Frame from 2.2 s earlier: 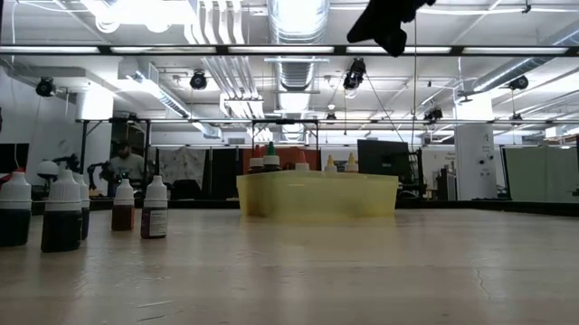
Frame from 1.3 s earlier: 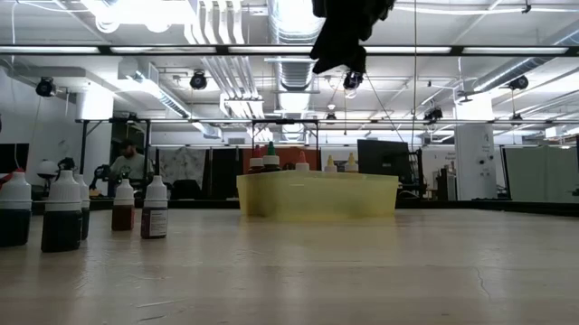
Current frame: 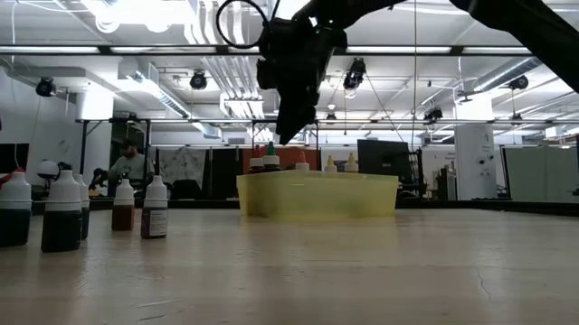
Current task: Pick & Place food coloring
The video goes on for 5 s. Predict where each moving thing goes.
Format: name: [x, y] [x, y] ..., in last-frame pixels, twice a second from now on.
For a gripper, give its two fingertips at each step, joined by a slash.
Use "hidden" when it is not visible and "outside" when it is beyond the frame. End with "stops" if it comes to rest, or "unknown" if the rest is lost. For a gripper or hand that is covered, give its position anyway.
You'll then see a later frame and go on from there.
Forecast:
green-capped food coloring bottle: [271, 175] [271, 175] [271, 175] [271, 175] [271, 175] [271, 175] [275, 174] [280, 176] [283, 179] stops
robot's right gripper: [279, 131]/[282, 141] [273, 143]/[276, 151] [269, 153]/[273, 160] [267, 155]/[272, 162] [268, 159]/[272, 165] [269, 162]/[271, 165] [276, 163]/[278, 166] [279, 160]/[281, 162] [278, 160]/[281, 161] [282, 168]/[285, 169] [280, 168]/[285, 170]

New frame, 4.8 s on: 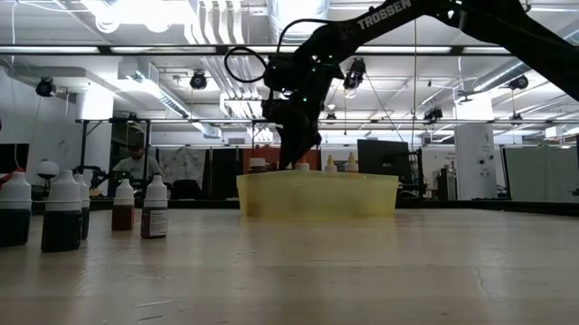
robot's right gripper: [282, 168]/[285, 170] [279, 162]/[286, 165] [274, 114]/[280, 119] [273, 79]/[274, 81] [290, 38]/[290, 38] outside outside outside outside outside outside

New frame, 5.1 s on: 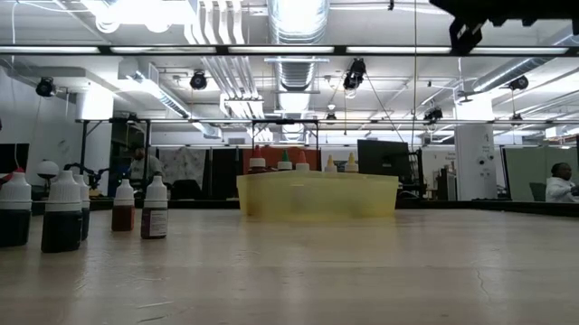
robot's left gripper: outside outside outside outside outside outside outside outside [211, 0]/[211, 0] [240, 32]/[240, 32] [256, 35]/[256, 35]
robot's right gripper: outside [443, 21]/[443, 21] [448, 48]/[448, 48] [451, 57]/[451, 57] [452, 76]/[452, 76] stops

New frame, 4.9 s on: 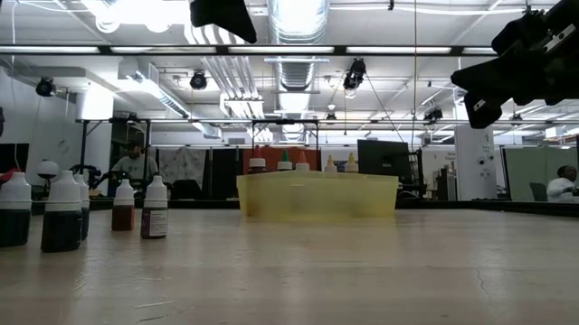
robot's left gripper: [255, 35]/[255, 35] [239, 36]/[240, 30] [203, 47]/[201, 30] [183, 38]/[162, 21] [173, 49]/[140, 36] [165, 66]/[126, 55] [169, 113]/[132, 103] [151, 151]/[112, 145] [142, 179]/[104, 175] [145, 192]/[109, 191] [151, 194]/[117, 193]

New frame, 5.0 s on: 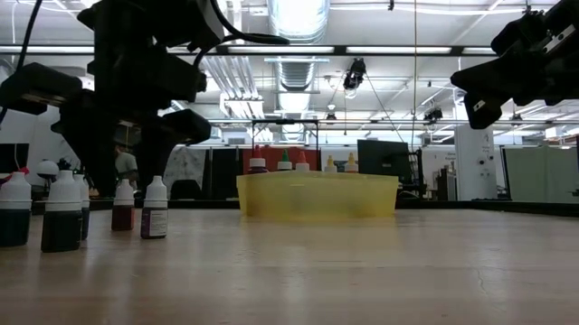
small white-capped red dye bottle: [123, 205] [123, 205] [123, 205] [122, 205] [159, 174] [205, 136] [265, 122] [279, 135] [279, 136] [279, 138] [287, 138]
robot's left gripper: [151, 194]/[117, 193] [146, 194]/[123, 193] [138, 198]/[116, 198] [135, 198]/[121, 198] [136, 190]/[129, 190] [211, 130]/[207, 128] [269, 113]/[267, 112] [279, 132]/[278, 132] [277, 135]/[276, 135] [278, 134]/[277, 133] [289, 111]/[288, 110]

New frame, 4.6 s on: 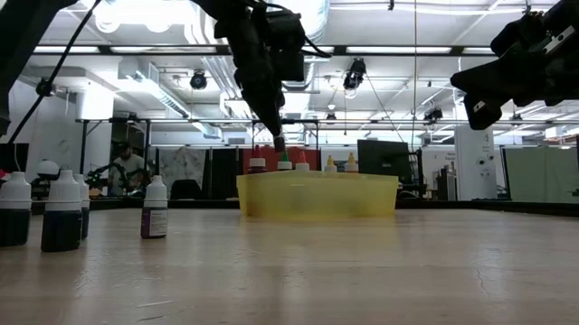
small white-capped red dye bottle: [279, 138] [289, 138] [299, 137] [307, 141] [302, 158] [297, 175] [295, 186] [295, 192] stops
robot's left gripper: [278, 132]/[278, 132] [292, 107]/[292, 106] [310, 111]/[311, 110] [304, 141]/[304, 140] [294, 168]/[294, 167] [294, 183]/[295, 183] [295, 184]/[296, 184] [293, 193]/[294, 193] [293, 194]/[293, 194] [293, 194]/[294, 194] [293, 184]/[295, 184]

